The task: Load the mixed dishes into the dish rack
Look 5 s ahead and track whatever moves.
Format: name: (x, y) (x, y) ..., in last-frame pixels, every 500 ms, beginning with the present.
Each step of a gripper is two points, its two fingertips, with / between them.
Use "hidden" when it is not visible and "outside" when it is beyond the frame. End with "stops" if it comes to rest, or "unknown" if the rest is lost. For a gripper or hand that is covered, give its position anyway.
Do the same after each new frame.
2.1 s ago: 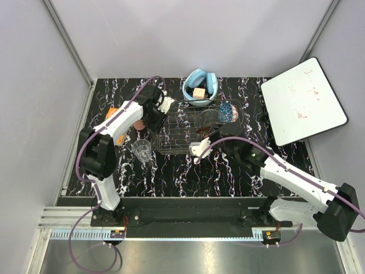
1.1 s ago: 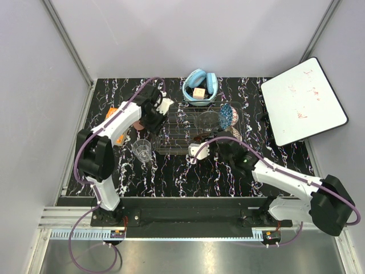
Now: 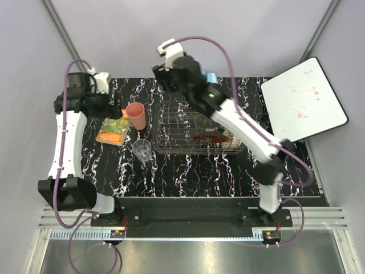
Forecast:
pink cup: (136, 116) (136, 116) (136, 116) (136, 115) (136, 113) (139, 111) (151, 124) (152, 124) (157, 121) (164, 112) (168, 108)
robot's left gripper: (103, 113)/(123, 115) (105, 117)/(121, 116) (125, 113)/(137, 112) (128, 113)/(132, 113) (127, 109)/(128, 109) (141, 114)/(142, 114) (150, 122)/(150, 122) (152, 122)/(152, 122) (153, 120)/(153, 120) (133, 123)/(142, 122) (120, 128)/(133, 130)
robot's right gripper: (160, 80)/(175, 71) (149, 110)/(162, 105) (161, 100)/(176, 94) (166, 108)/(181, 102) (168, 111)/(186, 105) (170, 124)/(178, 114) (170, 134)/(174, 125) (164, 134)/(168, 127) (162, 132)/(163, 128) (171, 120)/(180, 116) (173, 118)/(187, 115)

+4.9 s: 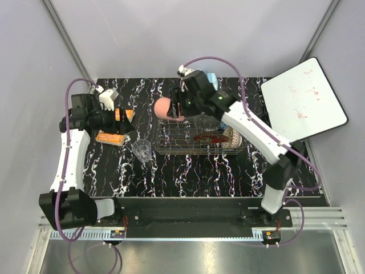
pink cup: (168, 109) (169, 106) (174, 117) (174, 119) (174, 119) (178, 121) (178, 122) (178, 123) stops
robot's left gripper: (121, 127)/(134, 128) (118, 129)/(132, 131) (117, 129)/(131, 132) (117, 129)/(130, 132) (116, 130)/(130, 133) (130, 127)/(143, 132) (147, 120)/(159, 125) (153, 132)/(163, 138) (154, 137)/(162, 144) (156, 143)/(164, 151) (153, 140)/(163, 148)
robot's right gripper: (170, 114)/(183, 112) (168, 110)/(181, 108) (173, 121)/(185, 120) (172, 121)/(184, 120) (169, 120)/(182, 120) (176, 124)/(189, 123) (176, 123)/(188, 122) (176, 125)/(188, 123) (176, 126)/(188, 125) (175, 124)/(187, 122) (178, 130)/(190, 129)

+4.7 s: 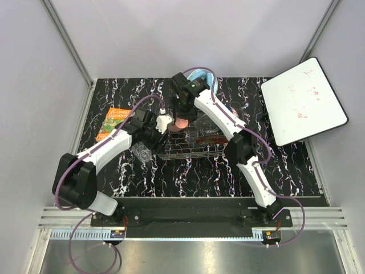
pink cup: (179, 123) (180, 126) (180, 127) (178, 130) (177, 132) (183, 139) (189, 138) (188, 139) (188, 140) (189, 143) (187, 131)
robot's left gripper: (156, 143)/(164, 151) (152, 135)/(162, 143) (152, 135)/(162, 142) (144, 128)/(156, 137) (139, 127)/(152, 135) (139, 129)/(153, 137) (139, 130)/(153, 138) (139, 131)/(153, 139) (138, 131)/(152, 139) (137, 130)/(151, 138) (132, 118)/(149, 126)
robot's right gripper: (175, 125)/(187, 123) (178, 130)/(190, 129) (178, 131)/(190, 129) (175, 135)/(188, 133) (172, 134)/(185, 132) (166, 129)/(184, 127) (172, 125)/(188, 122) (175, 123)/(188, 119) (182, 128)/(185, 127) (185, 128)/(185, 128) (182, 116)/(182, 116)

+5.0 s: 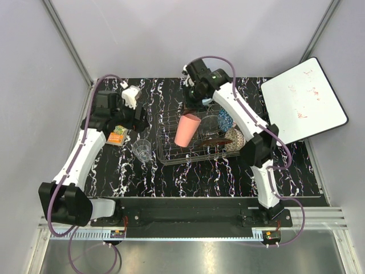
pink cup: (187, 130) (175, 117) (171, 97) (167, 97) (166, 92) (164, 93) (160, 96) (158, 97) (156, 97) (156, 96) (165, 126)
robot's left gripper: (132, 117)/(149, 124) (142, 110)/(152, 108) (150, 111)/(152, 104) (152, 107)/(151, 100) (153, 105)/(148, 95) (155, 106)/(150, 96) (158, 105)/(153, 95) (155, 102)/(150, 94) (154, 101)/(151, 95) (148, 95)/(152, 93) (156, 122)/(166, 128)
robot's right gripper: (182, 114)/(182, 114) (176, 103)/(176, 103) (174, 80)/(174, 80) (172, 81)/(172, 81) (174, 76)/(174, 76) (173, 77)/(173, 77) (170, 79)/(170, 79) (167, 83)/(167, 83) (167, 83)/(167, 83) (193, 82)/(198, 97) (230, 90)/(244, 96)

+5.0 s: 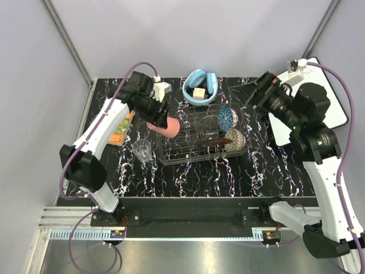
pink cup: (164, 126) (170, 133) stops
clear drinking glass: (142, 150) (142, 150) (142, 150) (142, 150) (142, 150) hidden hidden hidden (130, 118) (148, 124) (166, 125)
robot's left gripper: (155, 121)/(166, 126) (164, 126)/(173, 134) (165, 124)/(175, 132) (164, 123)/(177, 135) (157, 117)/(171, 131) (132, 152)/(144, 168) (136, 144)/(148, 160) (141, 155)/(145, 161) (138, 146)/(138, 147) (146, 130)/(146, 131) (168, 130)/(168, 131)
robot's right gripper: (230, 88)/(243, 94) (226, 110)/(241, 117) (227, 113)/(243, 119) (227, 114)/(242, 121) (227, 115)/(242, 122) (228, 118)/(244, 125) (229, 118)/(243, 124) (228, 117)/(241, 123) (224, 117)/(237, 123) (200, 114)/(203, 120) (193, 115)/(189, 122)

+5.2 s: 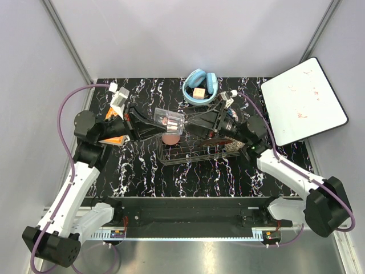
clear drinking glass: (169, 122) (169, 123) (169, 124) (169, 124) (171, 125) (185, 127) (182, 135) (177, 141) (174, 146) stops
robot's left gripper: (167, 127)/(167, 128) (167, 130)/(167, 130) (167, 129)/(168, 130) (167, 129)/(167, 129) (161, 122)/(167, 132) (117, 107)/(130, 112) (109, 135)/(125, 134) (105, 141)/(123, 141) stops
robot's right gripper: (188, 120)/(185, 127) (186, 117)/(181, 126) (178, 121)/(173, 131) (173, 121)/(170, 128) (172, 123)/(171, 130) (181, 126)/(192, 127) (171, 142)/(185, 136) (173, 144)/(187, 137) (171, 148)/(184, 141) stops

